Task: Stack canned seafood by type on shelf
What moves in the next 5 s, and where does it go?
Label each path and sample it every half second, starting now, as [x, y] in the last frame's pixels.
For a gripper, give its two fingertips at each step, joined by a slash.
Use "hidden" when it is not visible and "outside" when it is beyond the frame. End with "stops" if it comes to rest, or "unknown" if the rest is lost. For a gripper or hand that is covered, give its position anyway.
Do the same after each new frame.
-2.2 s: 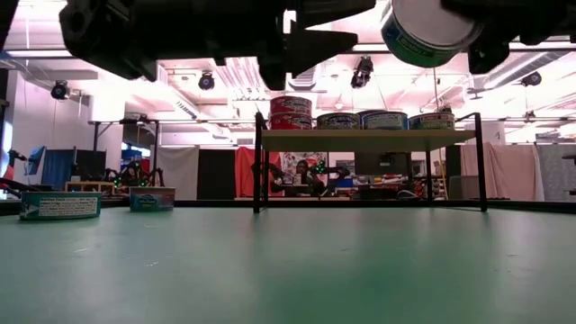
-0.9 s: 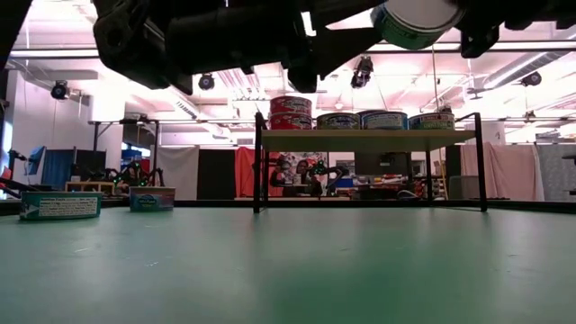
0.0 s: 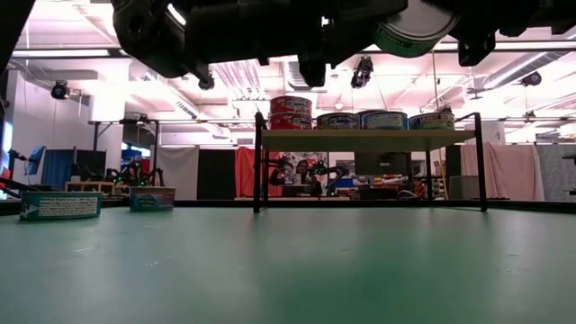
green Bumble Bee tuna can: [417, 16] [400, 14] [368, 34] [357, 40] [361, 25] [366, 11] [370, 7] [373, 7] [394, 0] [418, 7] [421, 32]
robot's left gripper: [398, 17]/outside [383, 19]/outside [352, 60]/[351, 35] [346, 57]/[342, 35] [353, 29]/[347, 7] [359, 6]/outside [360, 10]/outside [363, 17]/outside [360, 0]/outside [340, 4]/outside [265, 34]/outside
robot's right gripper: outside/[412, 11] outside/[411, 12] outside [406, 22]/outside [395, 18]/outside [391, 32]/outside [388, 28]/[382, 0] [388, 24]/[383, 2] outside [427, 13]/[429, 4] [432, 34]/[435, 29]

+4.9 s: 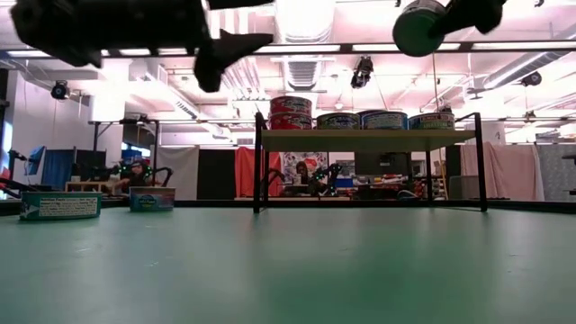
green Bumble Bee tuna can: [420, 28] [425, 49] [430, 70] [436, 92] [435, 93] [434, 95] stops
robot's left gripper: [275, 36]/[275, 1] [260, 32]/outside [260, 32]/[262, 3] [249, 21]/outside [231, 19]/outside [230, 25]/[229, 2] [230, 28]/[229, 7] [230, 28]/[229, 7] [229, 32]/[229, 12] [227, 45]/[226, 27] [226, 46]/[221, 31]
robot's right gripper: [429, 38]/[431, 31] [436, 59]/[435, 53] [446, 82]/[443, 73] [447, 96]/[445, 88] [444, 100]/[441, 91] [444, 99]/[441, 90] [445, 100]/[443, 91] [445, 101]/[443, 92] [439, 101]/[437, 92] stops

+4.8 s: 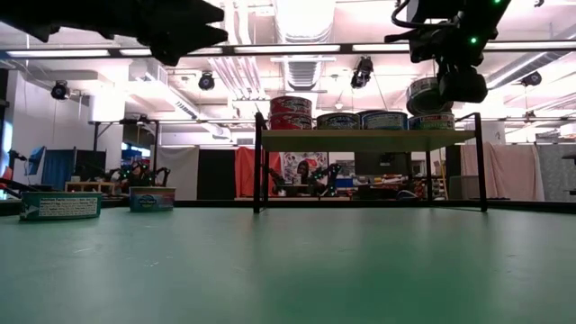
robot's left gripper: [228, 35]/[223, 17] [226, 47]/[221, 33] stops

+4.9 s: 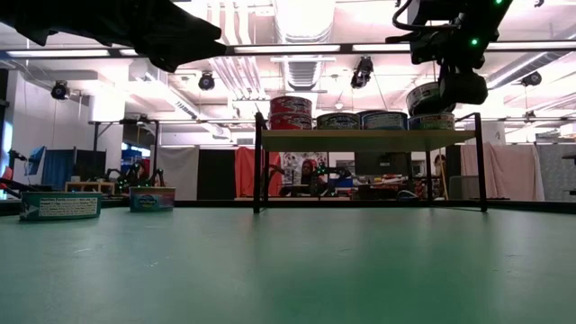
robot's right gripper: [442, 108]/[440, 94] [442, 108]/[440, 94] [443, 109]/[442, 95] [438, 102]/[438, 89] [442, 104]/[442, 92] [449, 104]/[449, 93] [451, 104]/[451, 93] [434, 82]/[440, 78] [424, 73]/[424, 73] [414, 82]/[414, 82] [414, 96]/[414, 96]

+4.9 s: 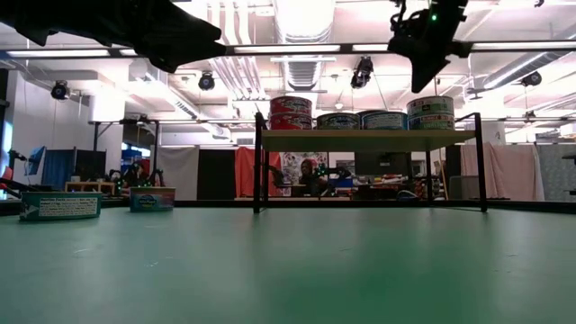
robot's left gripper: [225, 49]/[220, 35] [225, 49]/[220, 35] [225, 49]/[220, 35] [225, 49]/[220, 35] [225, 49]/[220, 35] [225, 49]/[220, 35] [225, 49]/[220, 35] [225, 49]/[220, 35] [225, 49]/[220, 35] [222, 55]/[216, 32] [229, 42]/[226, 11]
robot's right gripper: [415, 92]/[415, 92] [413, 100]/[413, 100] [420, 102]/[420, 102] [429, 99]/[429, 99] [438, 99]/[438, 99] [444, 98]/[445, 98] [447, 98]/[447, 98] [448, 96]/[448, 96] [443, 74]/[443, 74] [418, 64]/[418, 64] [432, 53]/[432, 53]

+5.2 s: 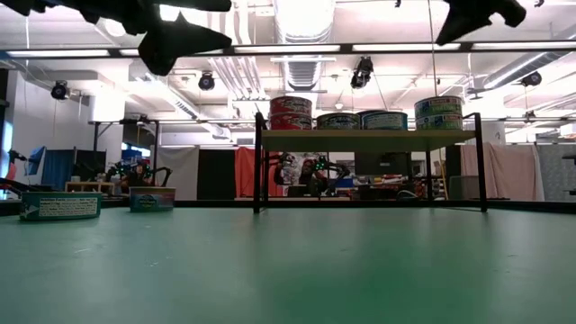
robot's left gripper: [230, 39]/[229, 6] [233, 29]/outside [233, 31]/outside [233, 31]/outside [233, 30]/outside [233, 30]/outside [233, 31]/outside [221, 59]/[226, 25] [199, 88]/[207, 54] [96, 166]/[115, 151] [59, 150]/[76, 158]
robot's right gripper: [437, 45]/[437, 45] [450, 78]/[450, 78] [446, 98]/[446, 98] [437, 104]/[437, 104] [435, 106]/[435, 106] [432, 106]/[432, 106] [431, 95]/[431, 95] [423, 71]/[423, 71] [426, 58]/[426, 58] [417, 63]/[417, 63] [411, 70]/[411, 70]

